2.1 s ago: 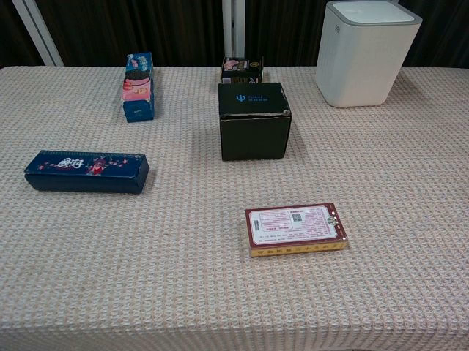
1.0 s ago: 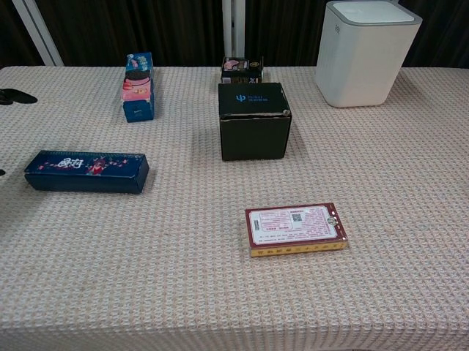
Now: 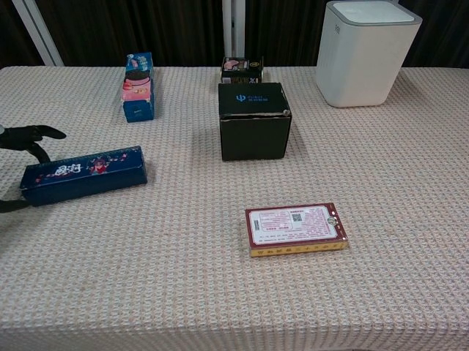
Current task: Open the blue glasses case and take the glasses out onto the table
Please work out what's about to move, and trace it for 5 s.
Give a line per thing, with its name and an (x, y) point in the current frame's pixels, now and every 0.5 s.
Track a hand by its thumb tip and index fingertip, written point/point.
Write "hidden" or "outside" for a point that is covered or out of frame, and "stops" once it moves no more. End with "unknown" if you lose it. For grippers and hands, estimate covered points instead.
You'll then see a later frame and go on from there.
blue glasses case: (84, 175) (84, 175) (84, 175) (84, 175) (84, 175) (83, 176) (82, 178) (81, 177) (78, 171) stops
five-fingered robot hand: (29, 203)/(64, 136) (50, 175)/(81, 103) (89, 185)/(116, 122) (97, 177)/(121, 119) (96, 176)/(120, 120) (95, 174)/(117, 120) (95, 169)/(113, 119) (90, 159)/(103, 120) (77, 140)/(88, 102) (62, 135)/(76, 82) (46, 166)/(77, 100)

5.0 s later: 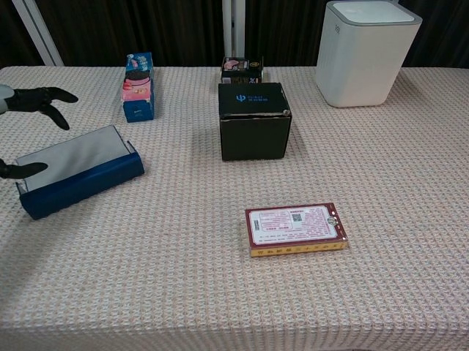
blue glasses case: (78, 171) (79, 172) (78, 175) (70, 190) (67, 201) (67, 202) (62, 204) (44, 215) (38, 230) (39, 241) (40, 243)
wire-framed glasses: hidden hidden hidden hidden (95, 194) (95, 194) (91, 193) (72, 192) (50, 201) (39, 212) (37, 216)
five-fingered robot hand: (46, 166)/(77, 100) (9, 192)/(52, 134) (4, 212)/(53, 153) (21, 242)/(79, 180) (65, 219)/(115, 155) (95, 186)/(135, 126) (103, 183)/(138, 128) (72, 172)/(103, 124) (32, 174)/(68, 133) (13, 188)/(55, 148) (23, 197)/(68, 147)

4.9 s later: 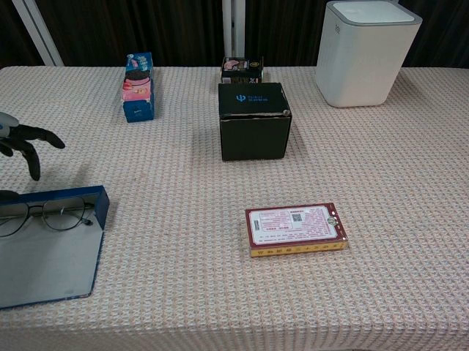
blue glasses case: (40, 243) (40, 243) (40, 243) (40, 243) (42, 243) (48, 243) (60, 230) (63, 206) (69, 192) (71, 189) (80, 185)
wire-framed glasses: (37, 216) (37, 216) (37, 216) (37, 216) (38, 216) (41, 216) (49, 205) (52, 189) (60, 178) (65, 174) (73, 170)
five-fingered robot hand: (18, 195)/(63, 147) (46, 205)/(87, 145) (49, 205)/(87, 155) (52, 203)/(90, 157) (56, 203)/(92, 159) (62, 200)/(95, 159) (64, 186)/(97, 144) (68, 169)/(103, 124) (75, 159)/(115, 114) (82, 157)/(122, 112) (90, 152)/(128, 102)

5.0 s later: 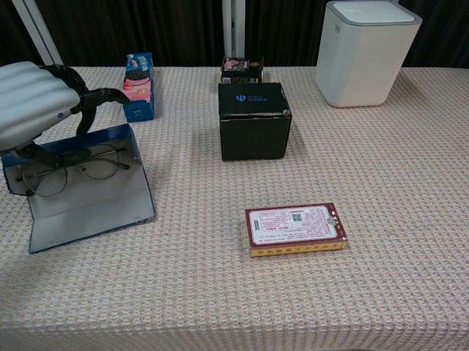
blue glasses case: (80, 185) (88, 192) (87, 170) (89, 173) (88, 179) (89, 181) (89, 181) (89, 181) (88, 182) (88, 185) (87, 190)
wire-framed glasses: (73, 170) (78, 176) (84, 171) (91, 211) (97, 209) (97, 209) (97, 209) (97, 209) (96, 212) (89, 225) (76, 223)
five-fingered robot hand: (90, 152)/(128, 102) (94, 154)/(125, 103) (95, 139)/(137, 92) (98, 140)/(140, 94) (95, 146)/(130, 88) (87, 141)/(109, 82) (75, 200)/(97, 154) (100, 216)/(120, 167) (108, 219)/(129, 180) (117, 224)/(126, 203) (119, 220)/(126, 203)

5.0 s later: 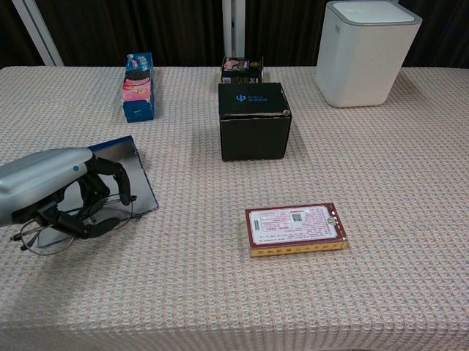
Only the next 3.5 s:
wire-framed glasses: (76, 223) (92, 192) (169, 194) (200, 180) (224, 179) (243, 170) stops
five-fingered robot hand: (119, 220)/(126, 203) (134, 185)/(138, 170) (204, 188)/(205, 176) (233, 171)/(230, 161) (243, 177)/(247, 157) (228, 175)/(239, 126) (174, 145)/(192, 99) outside

